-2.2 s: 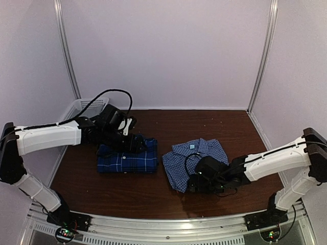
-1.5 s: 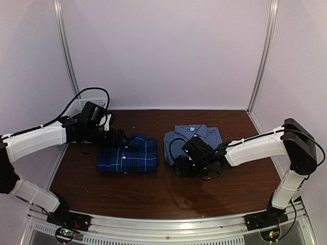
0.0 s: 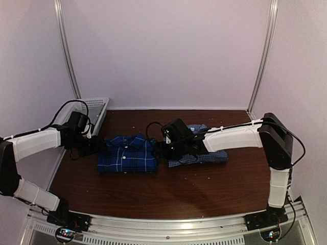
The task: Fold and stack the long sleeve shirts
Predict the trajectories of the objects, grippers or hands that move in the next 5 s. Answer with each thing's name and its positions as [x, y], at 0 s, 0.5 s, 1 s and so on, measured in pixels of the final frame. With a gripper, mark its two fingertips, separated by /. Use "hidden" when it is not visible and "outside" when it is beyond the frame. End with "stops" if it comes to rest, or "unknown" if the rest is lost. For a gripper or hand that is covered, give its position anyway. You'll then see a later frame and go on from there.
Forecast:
dark blue plaid shirt: [127, 155] [127, 155] [127, 154] [129, 151] [140, 136] [175, 127] [195, 134] [196, 137] [196, 140] stops
robot's left gripper: [92, 153]/[107, 148] [96, 159]/[109, 154] [102, 158]/[111, 155] [108, 154]/[109, 153] [119, 129]/[119, 129] [157, 126]/[158, 126] [176, 133]/[176, 133] [175, 139]/[175, 139] [174, 145]/[175, 144] [162, 148]/[173, 146] [149, 137]/[163, 133]
robot's right gripper: [152, 154]/[165, 155] [149, 157]/[163, 157] [145, 157]/[158, 157] [147, 151]/[147, 151] [156, 135]/[157, 134] [196, 123]/[197, 123] [215, 130]/[216, 130] [217, 132]/[218, 132] [219, 140]/[226, 140] [216, 132]/[231, 134] [211, 131]/[225, 137]

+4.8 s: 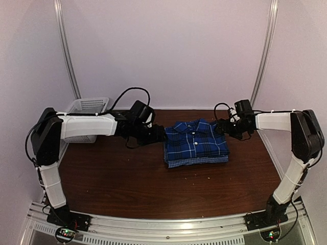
dark blue plaid shirt: [196, 140] [196, 140] [187, 143] [165, 151] [125, 162] [97, 162] [86, 165] stops
light blue checked shirt: [196, 146] [196, 146] [187, 149] [166, 157] [127, 167] [101, 168] [89, 171] stops
robot's left gripper: [153, 141]/[167, 138] [145, 133]/[159, 129] [144, 130]/[158, 126] [143, 128]/[157, 124] [140, 124]/[154, 119] [132, 118]/[146, 112] [130, 118]/[143, 113] [129, 118]/[142, 112] [129, 118]/[142, 113] [130, 119]/[143, 114] [133, 121]/[147, 121]
robot's right gripper: [214, 130]/[229, 134] [209, 137]/[221, 142] [204, 139]/[215, 145] [177, 150]/[190, 155] [139, 164]/[153, 169] [111, 163]/[124, 167] [97, 168]/[110, 172] [110, 166]/[123, 170] [125, 161]/[138, 165] [156, 131]/[171, 135] [194, 119]/[212, 123]

